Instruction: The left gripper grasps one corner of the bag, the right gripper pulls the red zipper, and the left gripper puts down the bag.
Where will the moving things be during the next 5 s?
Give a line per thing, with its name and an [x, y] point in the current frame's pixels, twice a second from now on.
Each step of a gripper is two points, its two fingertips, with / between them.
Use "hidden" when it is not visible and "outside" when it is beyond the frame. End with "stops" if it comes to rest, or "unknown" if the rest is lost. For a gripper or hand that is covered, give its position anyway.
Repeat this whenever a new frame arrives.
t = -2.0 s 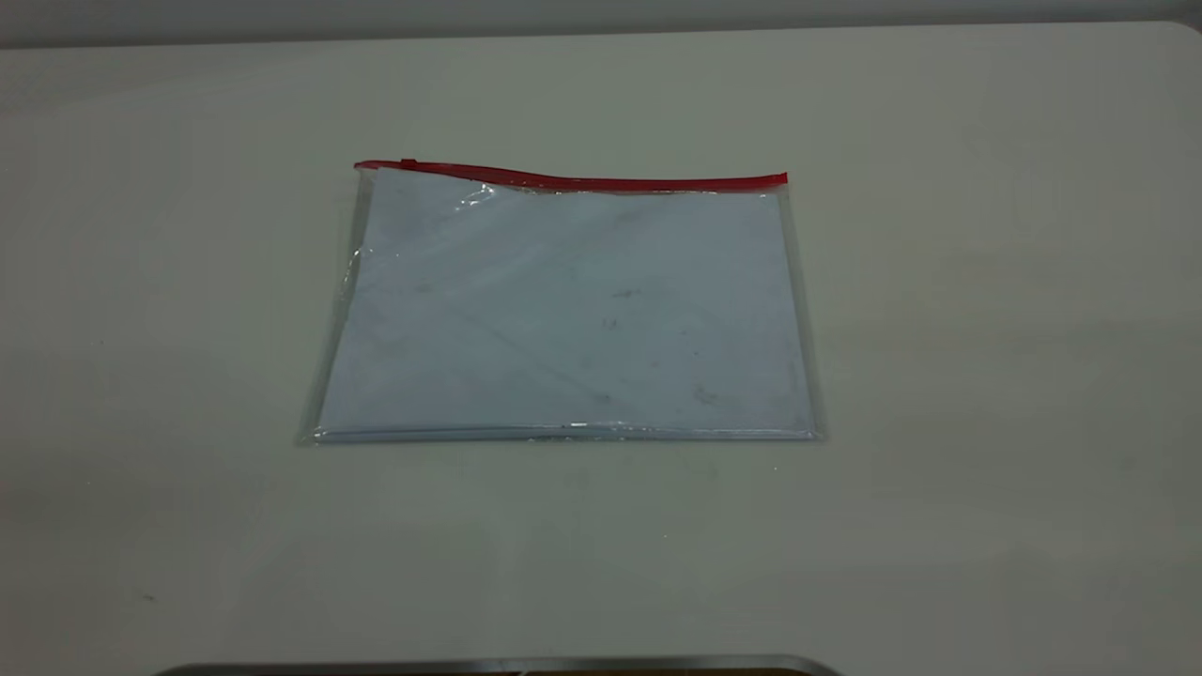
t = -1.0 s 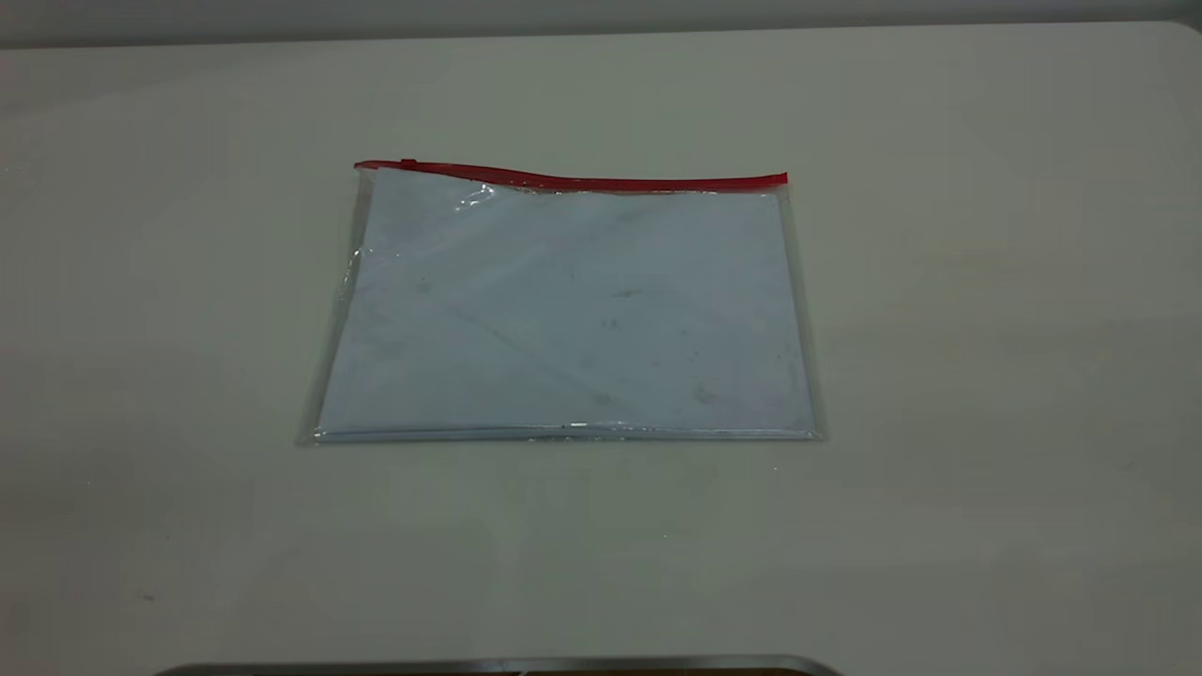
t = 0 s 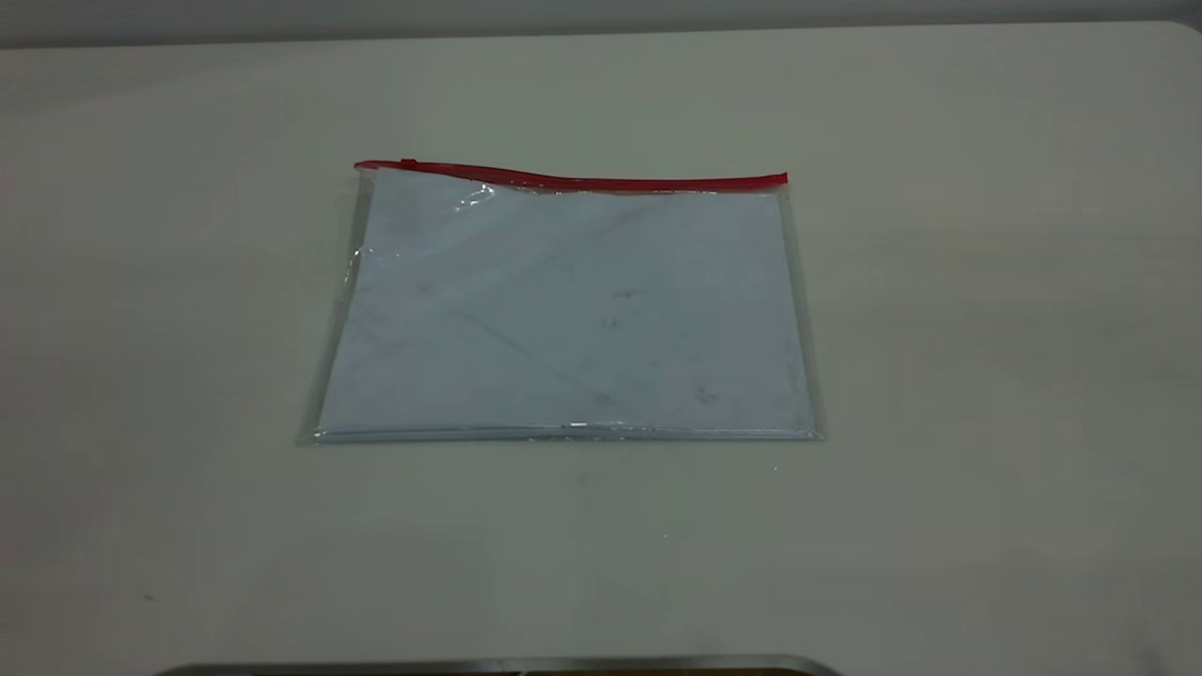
clear document bag with red zipper: [569, 310] [569, 310] [569, 310] [569, 310] [571, 311] [573, 312] [573, 310] [593, 314] [600, 307] [574, 285] [566, 285]
robot's left gripper: outside outside [164, 14]/outside [293, 145]/[338, 129] [373, 212]/[414, 196] [365, 206]/[406, 194] [405, 206]/[442, 193] [455, 201]/[459, 200] [497, 179]/[498, 181] [478, 128]/[478, 132] [472, 129]/[472, 134]
robot's right gripper: outside outside outside outside outside outside outside outside outside [524, 13]/outside [471, 83]/[504, 67]

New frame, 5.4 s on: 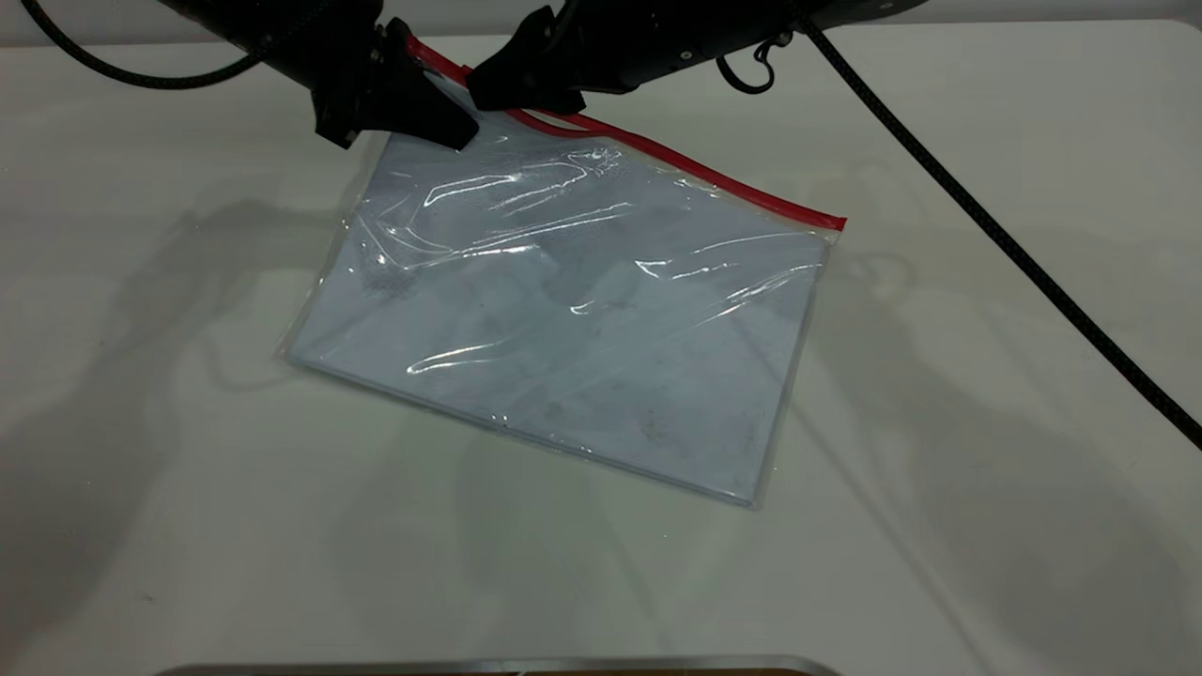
clear document bag with red zipper: [560, 285] [566, 290] [571, 295] [569, 289] [563, 280] [545, 257] [526, 235] [511, 210] [486, 190] [471, 159] [456, 128]
robot's left gripper: [473, 130]/[473, 134] [494, 136]/[494, 141] [489, 143]/[489, 148] [490, 144]/[489, 149] [483, 107]/[483, 111] [484, 49]/[485, 53] [492, 24]/[492, 28] outside outside outside outside
robot's right gripper: [470, 89]/[504, 71] [459, 114]/[491, 95] [458, 106]/[478, 95] [467, 99]/[469, 98] [477, 70]/[479, 69] [505, 35]/[508, 34] [532, 32]/[534, 31] [562, 27]/[564, 26] [571, 41]/[573, 39] [597, 68]/[600, 67] [683, 141]/[686, 139]

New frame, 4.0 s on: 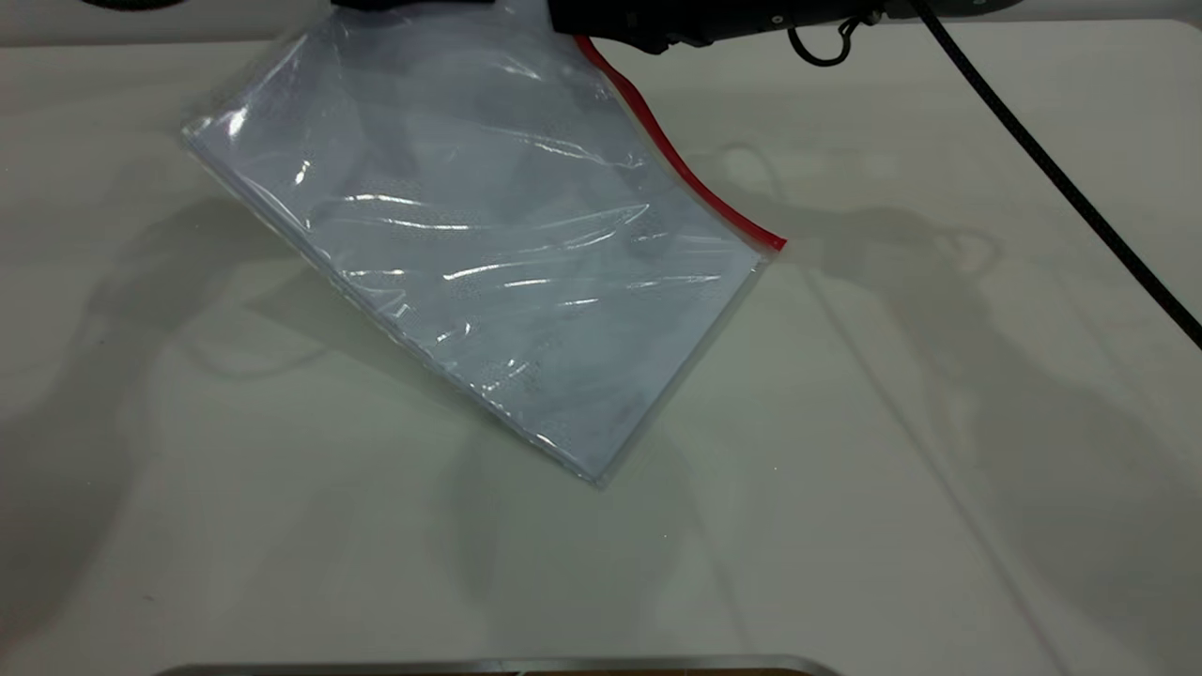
clear document bag with red zipper: [486, 190] [471, 159] [456, 128] [441, 119] [458, 189] [500, 284] [514, 312] [528, 338] stops
robot's right gripper: [571, 41]/[573, 39] [597, 68]/[600, 67] [683, 141]/[686, 139] [741, 192]/[744, 190] outside outside outside outside outside outside outside

